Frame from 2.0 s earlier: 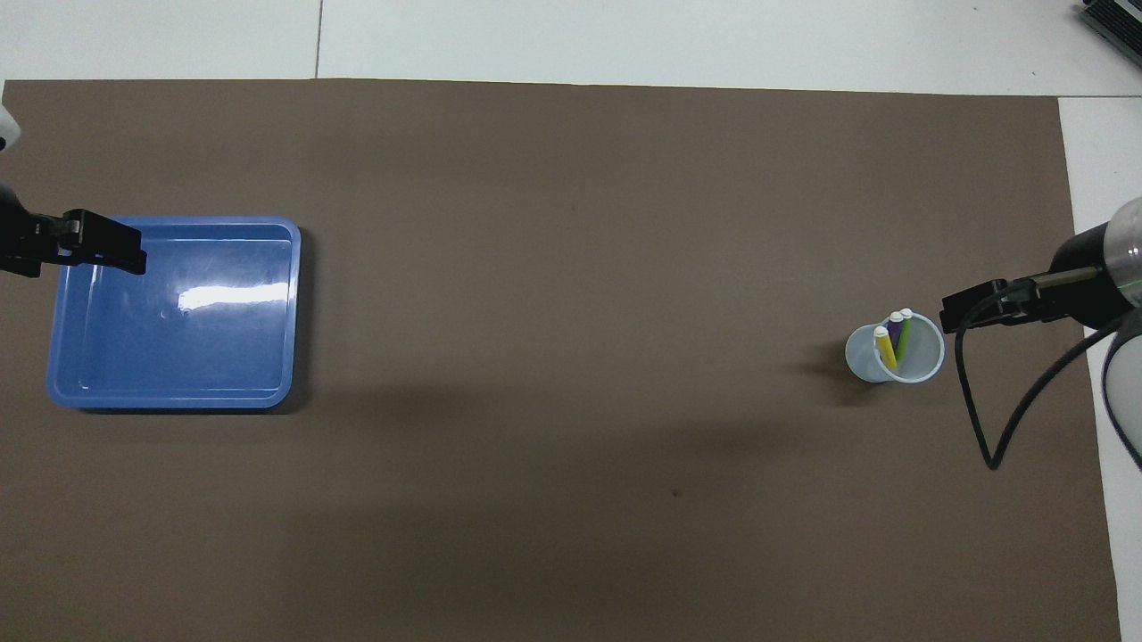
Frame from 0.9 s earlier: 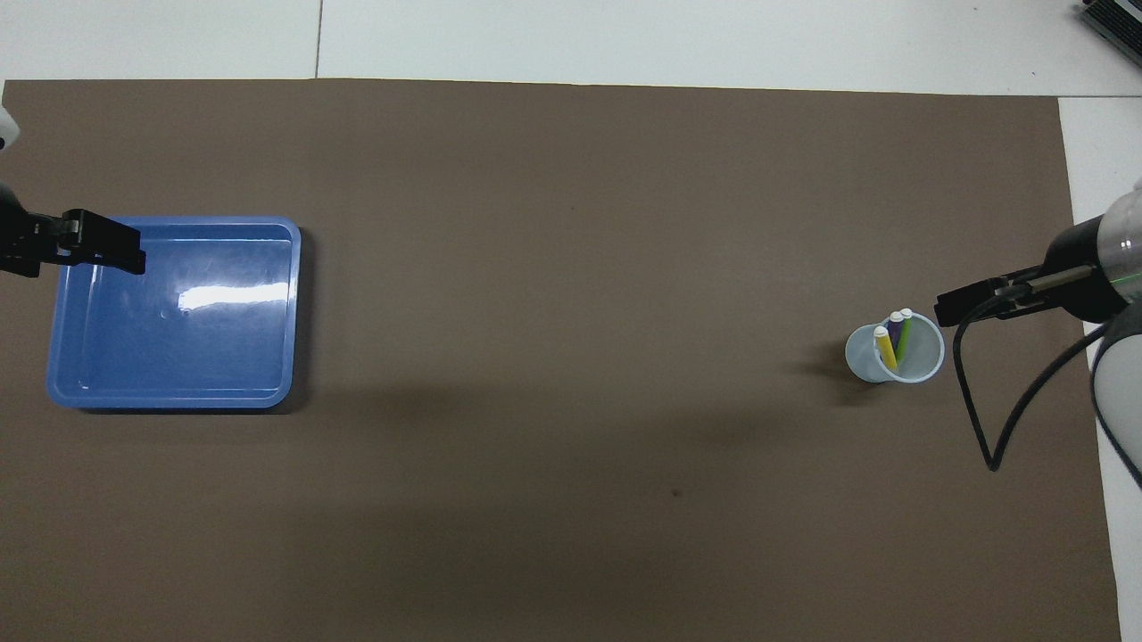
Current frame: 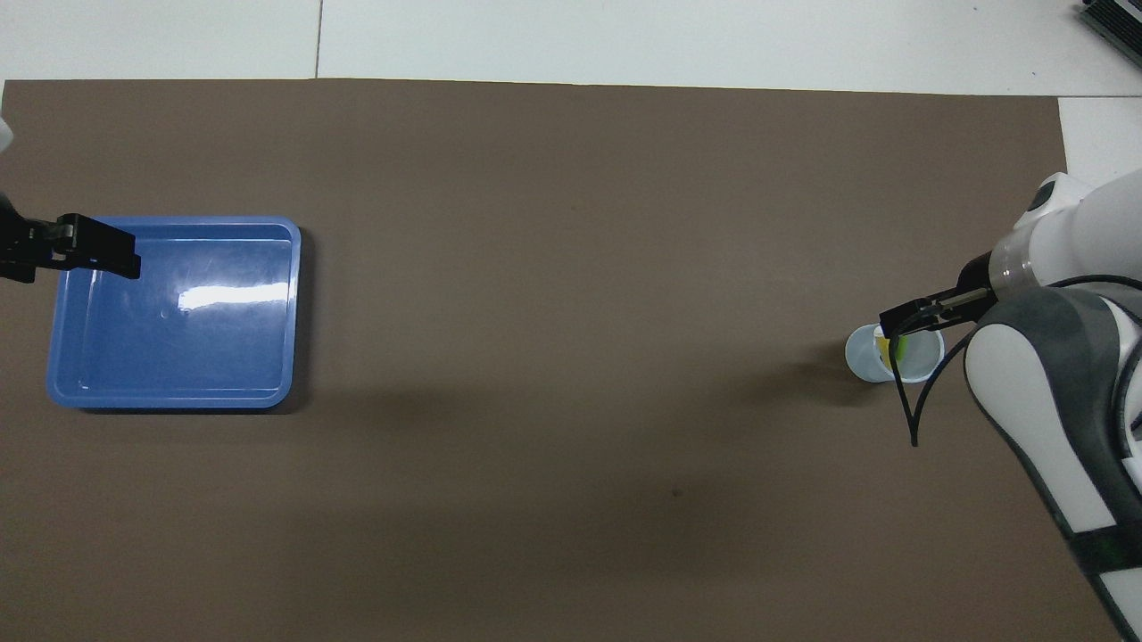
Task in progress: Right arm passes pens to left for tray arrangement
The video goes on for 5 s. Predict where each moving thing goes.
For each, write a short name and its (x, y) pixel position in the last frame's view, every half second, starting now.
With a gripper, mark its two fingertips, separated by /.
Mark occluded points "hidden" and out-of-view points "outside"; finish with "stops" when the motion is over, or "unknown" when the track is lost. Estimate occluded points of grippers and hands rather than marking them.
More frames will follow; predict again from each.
yellow pen: (885, 351) (885, 351) (885, 351) (885, 351) (885, 351) (885, 351) (885, 351) (890, 344) (897, 325) (838, 313) (683, 292)
robot's left gripper: (129, 266)/(29, 271) (141, 272)/(42, 276) (125, 272)/(23, 277) (167, 294)/(73, 304) (258, 305)/(178, 329) (319, 321)/(253, 359) (373, 326)/(323, 375) (410, 323)/(376, 382) (410, 323)/(378, 383) (406, 319)/(375, 380) (420, 302)/(402, 373)
robot's right gripper: (961, 310)/(889, 327) (947, 321)/(882, 329) (915, 318)/(864, 314) (889, 321)/(848, 312) (896, 336)/(855, 326) (891, 341)/(863, 333) (893, 347)/(878, 343) (916, 344)/(901, 343) (926, 325)/(909, 326) (830, 307)/(815, 306) (711, 307)/(697, 302)

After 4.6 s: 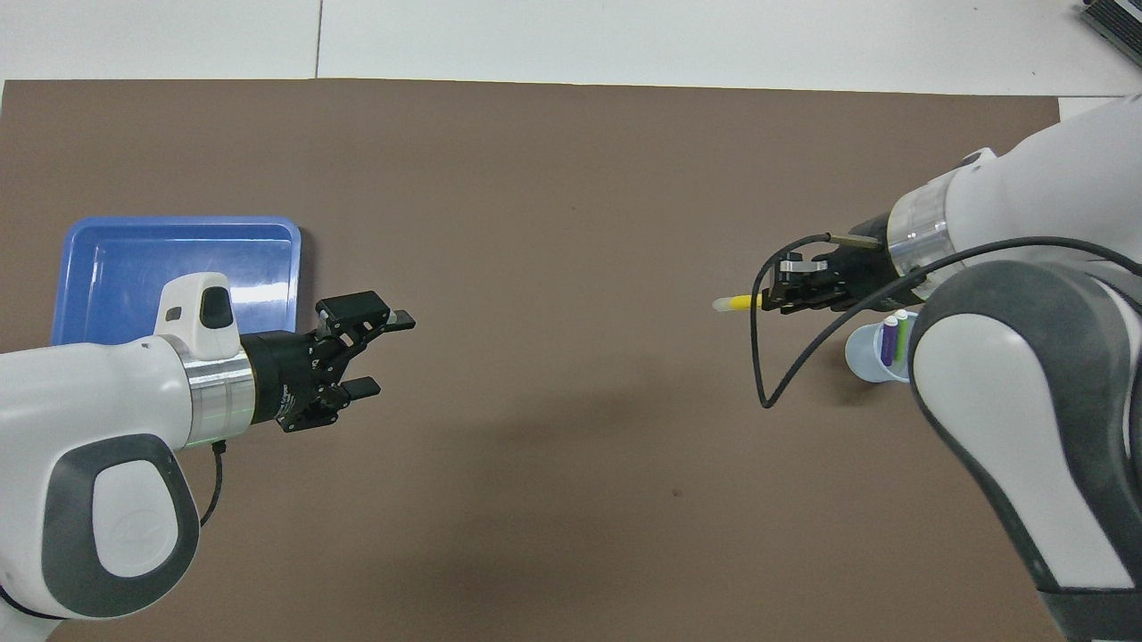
yellow pen: (758, 300) (657, 290) (559, 280) (538, 275) (535, 275) (530, 278) (530, 278) (534, 276) (535, 271) (530, 268) (517, 261)
robot's left gripper: (405, 317)/(375, 379) (433, 292)/(421, 367) (495, 280)/(504, 359) (521, 281)/(537, 357) (515, 255)/(535, 327) (510, 223)/(532, 296) (506, 215)/(525, 275) (519, 230)/(529, 263) (527, 243)/(531, 259) (527, 243)/(531, 258) (520, 236)/(524, 252)
robot's right gripper: (790, 304)/(776, 301) (687, 295)/(674, 289) (579, 291)/(567, 281) (546, 290)/(534, 279) (548, 290)/(536, 278) (546, 291)/(534, 280) (546, 292)/(534, 280) (546, 289)/(534, 277) (546, 286)/(535, 274) (546, 285)/(535, 274) (569, 305)/(523, 258)

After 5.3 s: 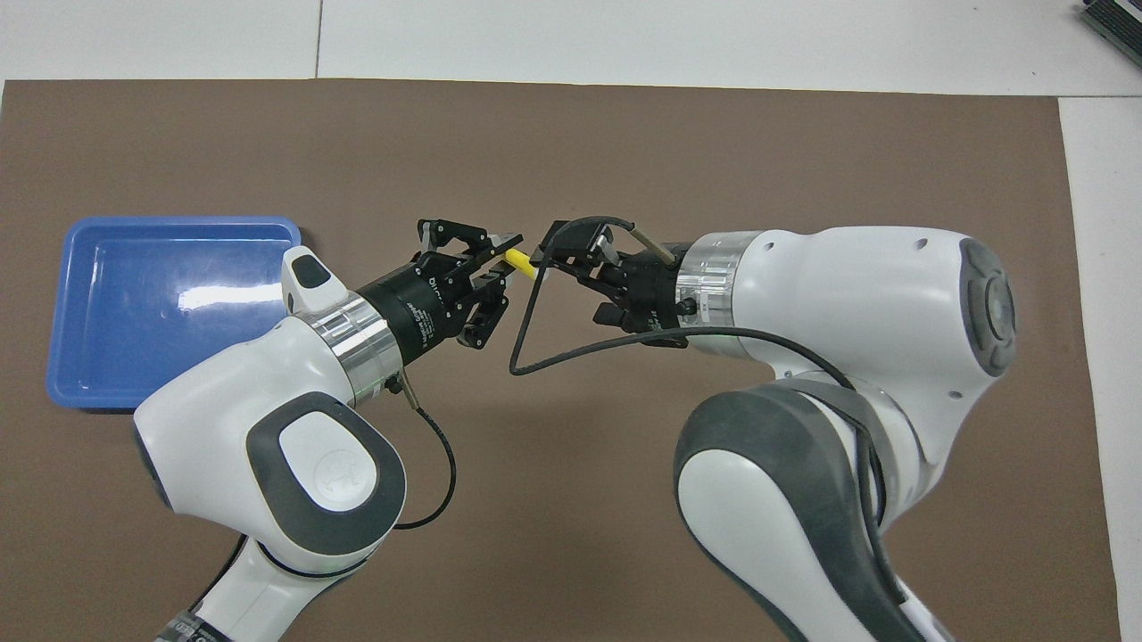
yellow pen: (510, 257) (477, 273) (426, 347) (347, 381) (271, 372) (228, 361) (239, 350) (242, 341) stops
green pen: hidden hidden hidden (901, 342) (901, 342) (901, 342) (901, 342) (898, 342) (899, 341) (923, 333) (939, 310)
robot's left gripper: (514, 233)/(518, 249) (480, 245)/(479, 260) (442, 329)/(432, 338) (353, 368)/(340, 371) (254, 364)/(239, 365) (244, 346)/(231, 346) (255, 338)/(242, 337) (256, 329)/(244, 329) (257, 324)/(244, 323) (271, 326)/(222, 321) (274, 317)/(221, 314)
robot's right gripper: (596, 311)/(538, 258) (708, 289)/(639, 264) (833, 272)/(758, 284) (917, 270)/(845, 296) (933, 289)/(871, 306) (918, 307)/(864, 321) (910, 317)/(873, 326) (899, 318)/(887, 321) (904, 320)/(891, 324) (942, 304)/(929, 310) (955, 268)/(940, 275)

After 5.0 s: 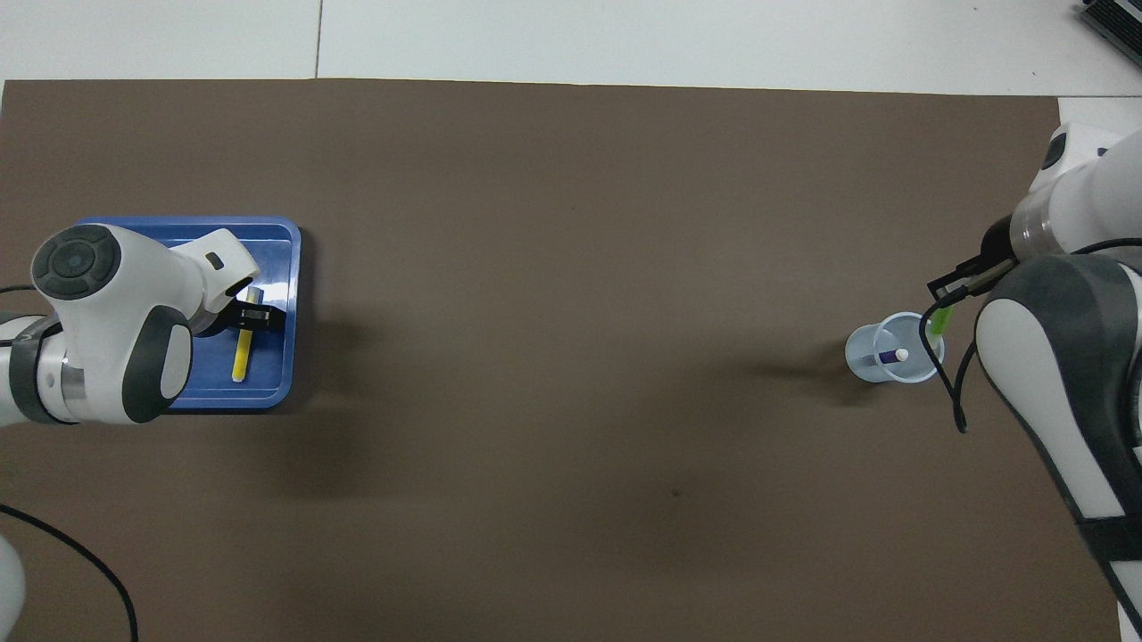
green pen: (942, 312) (861, 260) (718, 266) (637, 283) (567, 281) (514, 291) stops
robot's left gripper: (273, 318)/(221, 314) (281, 277)/(230, 290) (294, 227)/(261, 273) (321, 174)/(321, 243) (378, 173)/(401, 247) (429, 196)/(451, 275) (483, 245)/(494, 323) (473, 228)/(494, 305) (478, 220)/(503, 295) (491, 238)/(517, 303) (494, 242)/(516, 292)
robot's right gripper: (956, 271)/(941, 278) (877, 230)/(862, 238) (752, 236)/(737, 238) (671, 258)/(657, 255) (603, 264)/(590, 257) (552, 279)/(540, 271) stops

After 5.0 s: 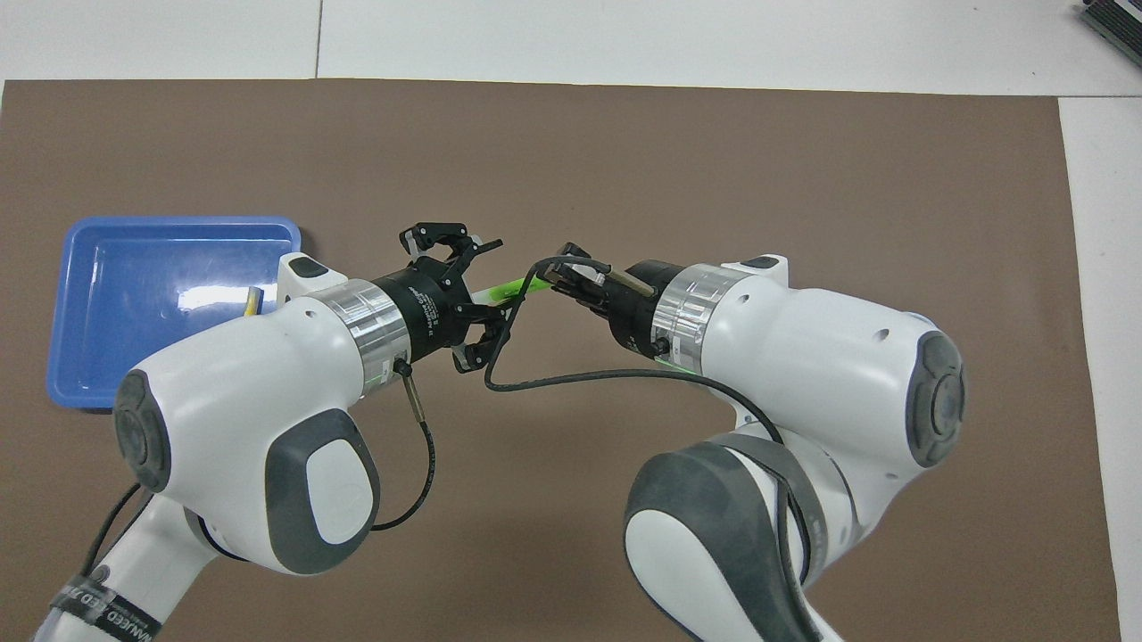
green pen: (512, 289) (512, 289) (513, 289) (515, 287) (509, 288) (472, 305) (361, 343) (243, 360) (176, 356) (168, 338) (173, 326)
robot's left gripper: (494, 242)/(516, 292) (495, 244)/(516, 293) (508, 258)/(523, 294) (517, 271)/(523, 286) (511, 268)/(517, 283) (484, 287)/(485, 302) (377, 326)/(369, 338) (252, 350)/(239, 354) (185, 349)/(172, 349) (177, 331)/(164, 331) (183, 318)/(171, 318)
robot's right gripper: (556, 279)/(545, 270) (556, 279)/(545, 270) (556, 279)/(545, 270) (559, 277)/(547, 268) (569, 281)/(542, 261) (681, 297)/(617, 275) (832, 320)/(758, 337) (935, 316)/(871, 350) (954, 330)/(891, 361) (934, 336)/(874, 358) (917, 341)/(868, 358)

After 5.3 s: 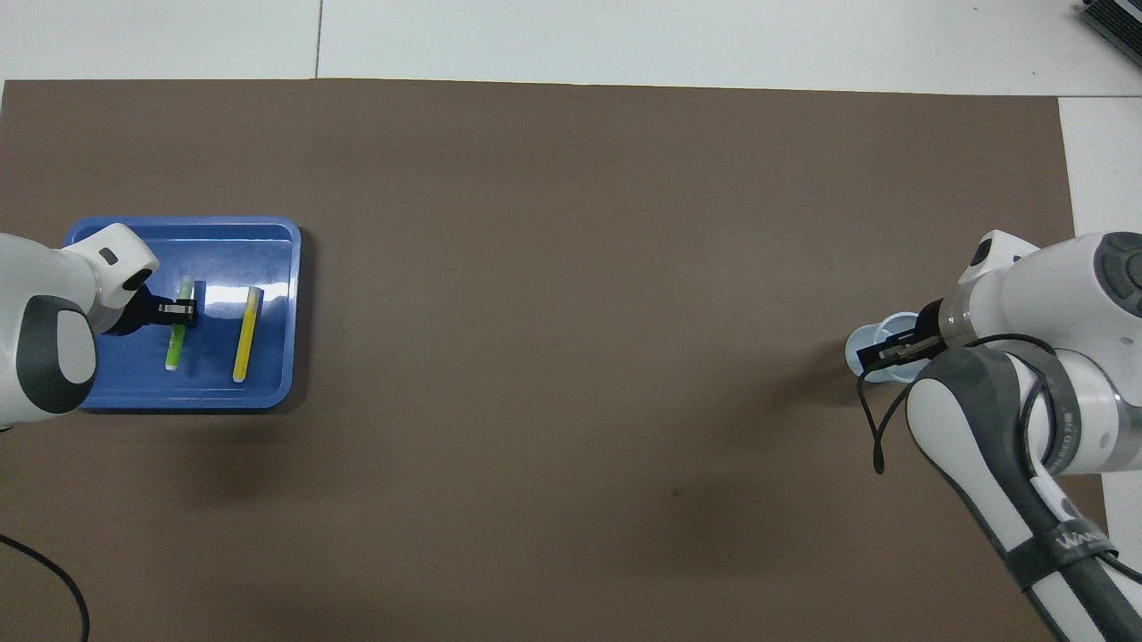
green pen: (178, 323) (180, 320) (165, 318) (156, 317) (154, 316) (157, 317) (157, 317) (157, 317) hidden hidden hidden
purple pen: hidden hidden (884, 352) (889, 345) (902, 333) (880, 310) (777, 277) (666, 248) (586, 233) (537, 235) (516, 251)
robot's left gripper: (190, 316)/(178, 316) (198, 309)/(166, 309) (200, 297)/(137, 298) (188, 270)/(123, 284) (218, 243)/(156, 281) (243, 210)/(201, 279) (295, 189)/(283, 272) (328, 173)/(340, 256) (426, 202)/(439, 284) (475, 199)/(497, 281) (471, 191)/(498, 272)
robot's right gripper: (913, 342)/(867, 358) (906, 347)/(874, 358) (899, 350)/(887, 354) (903, 343)/(891, 347) (930, 318)/(917, 324) (880, 284)/(867, 293) (798, 270)/(784, 276) (689, 245)/(675, 245) (607, 238)/(594, 232) (550, 240)/(539, 231) (539, 259)/(528, 251)

